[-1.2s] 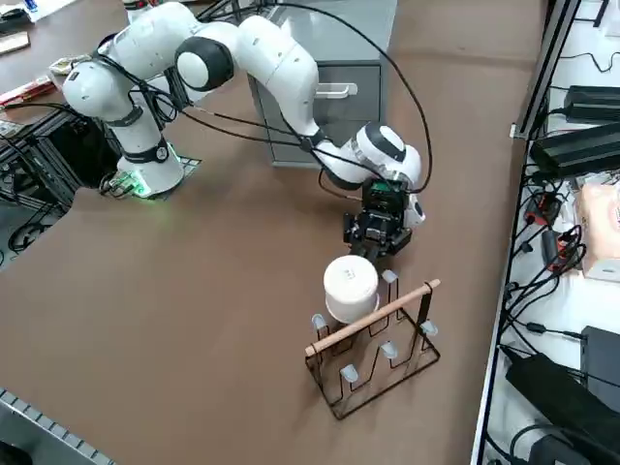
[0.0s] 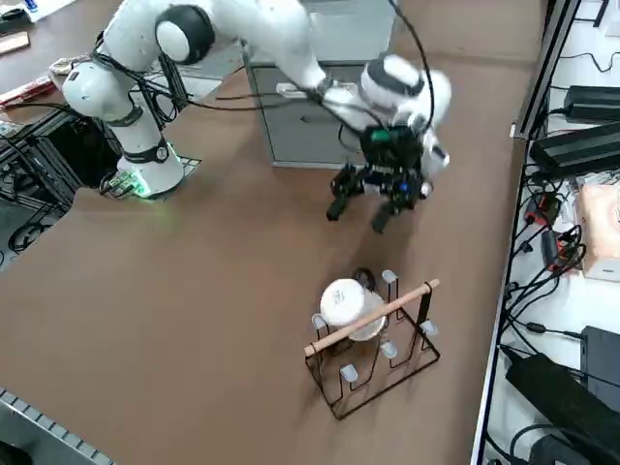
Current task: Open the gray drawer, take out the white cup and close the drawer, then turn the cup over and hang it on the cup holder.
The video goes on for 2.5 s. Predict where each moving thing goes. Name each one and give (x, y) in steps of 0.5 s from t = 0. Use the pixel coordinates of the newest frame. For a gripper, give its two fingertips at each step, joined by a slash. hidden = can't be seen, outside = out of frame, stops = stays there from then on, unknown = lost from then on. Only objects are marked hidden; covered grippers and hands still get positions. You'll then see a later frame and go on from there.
gripper: (375, 229)/(330, 218) (346, 215)/(315, 197) (304, 196)/(293, 166) (275, 119)/(286, 87) (282, 77)/(304, 52) (271, 57)/(290, 34)

